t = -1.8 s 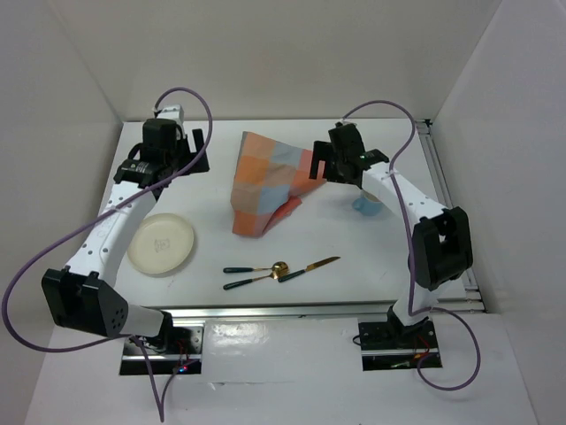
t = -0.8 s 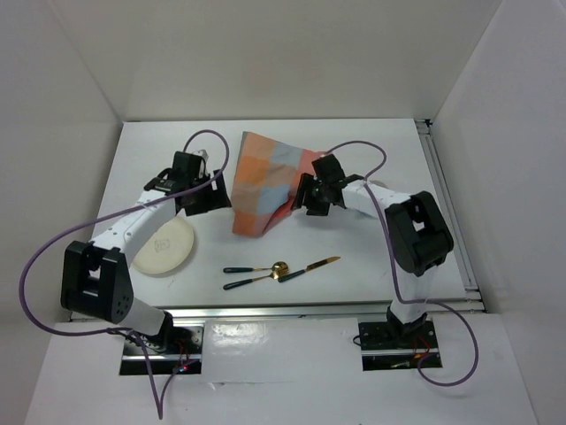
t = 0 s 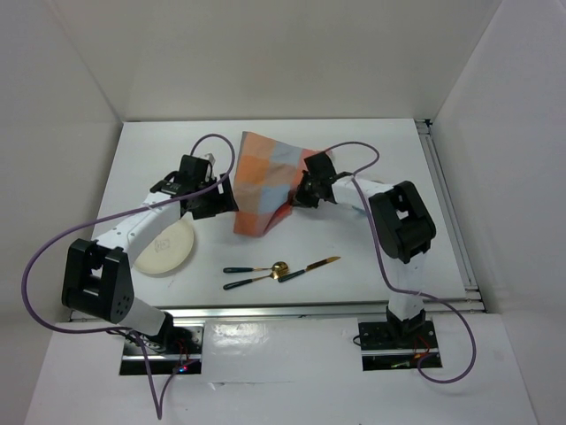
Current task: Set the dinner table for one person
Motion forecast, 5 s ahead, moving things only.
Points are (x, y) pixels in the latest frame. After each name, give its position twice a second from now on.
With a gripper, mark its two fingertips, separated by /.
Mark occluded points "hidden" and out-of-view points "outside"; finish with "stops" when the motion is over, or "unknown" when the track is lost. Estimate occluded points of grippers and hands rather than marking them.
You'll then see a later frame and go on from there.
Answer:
checkered cloth placemat: (271, 182) (273, 172) (273, 171) (272, 171) (277, 167) (281, 162) (281, 166) (281, 171) (281, 171) (284, 165) (277, 151)
robot's left gripper: (214, 214)/(237, 208) (216, 211)/(239, 206) (231, 236)/(249, 227) (247, 233)/(261, 218) (254, 214)/(254, 214) (234, 158)/(234, 158) (223, 186)/(226, 184) (258, 243)/(276, 231) (273, 236)/(287, 221) (278, 209)/(278, 209) (227, 148)/(227, 148)
robot's right gripper: (292, 203)/(292, 203) (277, 143)/(277, 143) (274, 139)/(274, 139) (275, 140)/(275, 140) (284, 137)/(284, 137) (306, 127)/(306, 127) (313, 136)/(313, 136) (312, 138)/(312, 138) (313, 138)/(313, 138) (316, 137)/(316, 137) (327, 117)/(327, 117)

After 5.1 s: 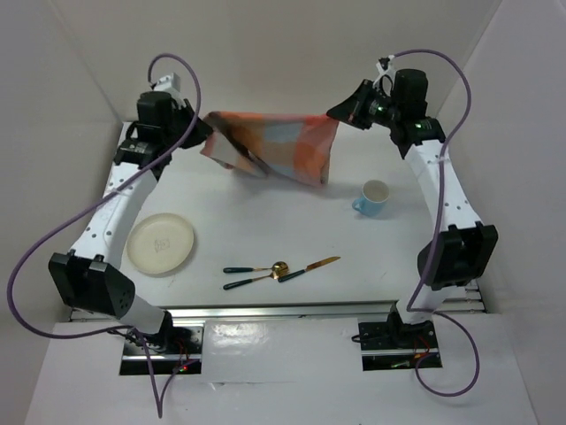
checkered cloth placemat: (273, 146) (264, 156) (270, 143) (267, 140) (266, 183) (265, 196) (275, 194) (280, 195) (280, 198) stops
robot's left gripper: (211, 130)/(211, 130) (193, 99)/(193, 99) (202, 94)/(202, 94) (191, 146)/(206, 143) (202, 158)/(202, 158) (229, 199)/(229, 199) (244, 207)/(244, 207) (244, 211)/(244, 211) (239, 213)/(239, 213) (234, 219)/(234, 219) (225, 164)/(240, 162)
robot's right gripper: (329, 112)/(329, 112) (339, 86)/(339, 86) (331, 76)/(331, 76) (335, 133)/(335, 133) (328, 164)/(330, 165) (301, 197)/(301, 197) (317, 202)/(317, 202) (323, 204)/(323, 204) (321, 207)/(321, 207) (319, 211)/(320, 211) (349, 149)/(372, 158)

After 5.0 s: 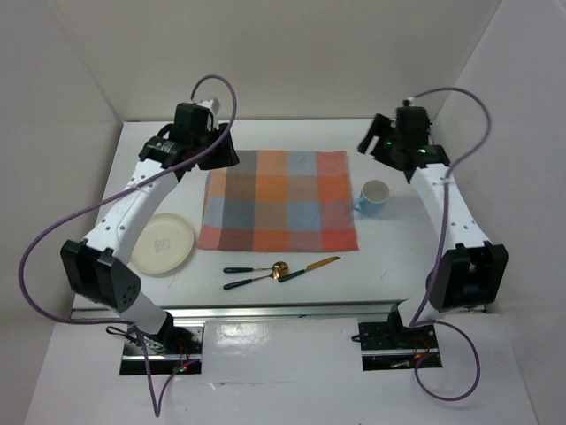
light blue mug: (372, 198) (372, 198) (371, 198) (370, 192) (337, 155) (325, 152) stops
cream plate: (161, 243) (161, 243) (161, 243) (161, 243) (161, 243) (161, 243) (161, 243) (161, 243) (161, 243) (172, 236) (175, 189)
robot's left gripper: (223, 163)/(239, 160) (225, 166)/(240, 164) (227, 168)/(241, 167) (228, 170)/(242, 169) (214, 174)/(229, 171) (180, 200)/(198, 189) (154, 211)/(172, 194) (150, 249)/(163, 229) (161, 276)/(170, 254) (164, 268)/(166, 264) (153, 214)/(153, 212)
robot's right gripper: (360, 148)/(383, 158) (381, 190)/(400, 204) (380, 197)/(388, 203) (386, 196)/(386, 196) (354, 151)/(355, 151) (340, 150)/(341, 150) (324, 147)/(346, 152) (326, 133)/(353, 140) (333, 135)/(360, 143) (334, 141)/(362, 148) (338, 147)/(366, 154)

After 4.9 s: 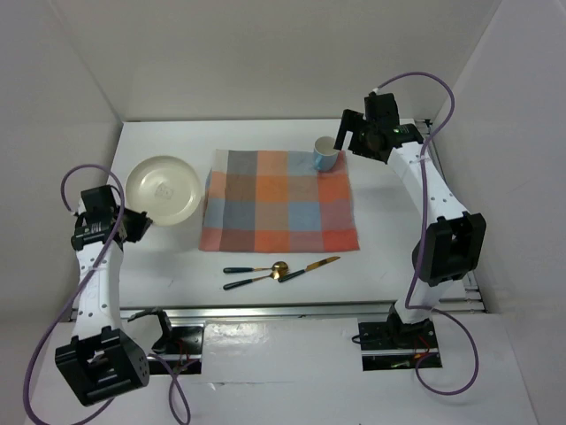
cream plate: (164, 190) (266, 182) (284, 193) (283, 197) stops
gold fork with dark handle: (256, 279) (256, 279) (256, 279) (256, 279) (256, 279) (256, 279) (255, 276) (251, 270) (250, 250) (238, 216) (234, 195)
robot's left gripper: (149, 222)/(150, 221) (234, 193)/(235, 192) (255, 202)/(256, 202) (239, 209)/(262, 199) (240, 253)/(262, 257) (235, 279)/(255, 288) (234, 279)/(250, 287) (241, 277)/(248, 280) (250, 269)/(255, 271) (231, 216)/(237, 216) (229, 206)/(234, 206)
robot's right gripper: (337, 146)/(365, 153) (343, 160)/(371, 167) (353, 161)/(382, 169) (353, 164)/(382, 172) (349, 173)/(377, 181) stops

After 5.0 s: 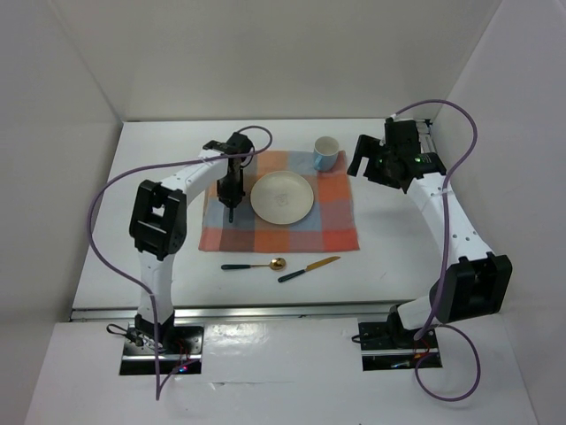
gold spoon with dark handle: (254, 266) (254, 266) (254, 266) (254, 266) (254, 266) (255, 265) (258, 263) (263, 255) (303, 222) (330, 203) (327, 205)
robot's left gripper: (229, 206)/(234, 206) (221, 207)/(241, 209) (204, 175)/(228, 174) (153, 163)/(179, 155) (155, 171)/(181, 164) (162, 179)/(187, 173) (167, 178)/(193, 172) (170, 178)/(196, 173) (169, 174)/(195, 168) stops
robot's right gripper: (349, 171)/(378, 180) (350, 173)/(378, 181) (287, 223)/(312, 214) (230, 253)/(255, 258) (226, 259)/(245, 273) (226, 262)/(242, 277) (236, 271)/(240, 275) (245, 271)/(249, 276) (295, 235)/(302, 236) (329, 220)/(335, 219) (325, 224)/(331, 223)

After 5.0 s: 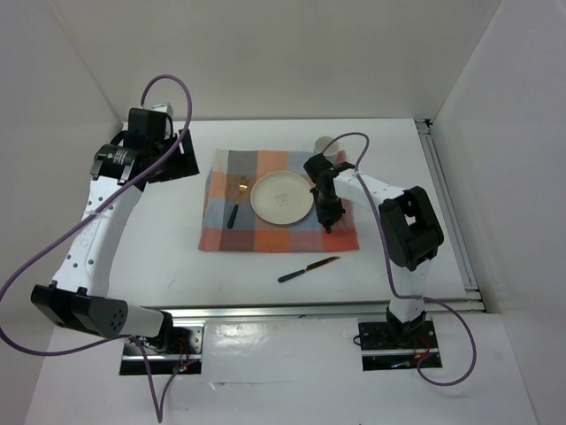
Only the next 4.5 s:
gold knife with dark handle: (309, 268) (309, 268) (309, 268) (309, 268) (320, 266) (331, 229) (331, 204) stops
robot's right gripper: (325, 224)/(331, 223) (319, 214)/(337, 213) (297, 259)/(319, 268) (286, 267)/(300, 277) (309, 275)/(312, 279) (323, 233)/(328, 235) (328, 215)/(333, 214) (331, 216)/(336, 216) (326, 207)/(354, 207) (374, 178)/(402, 191)

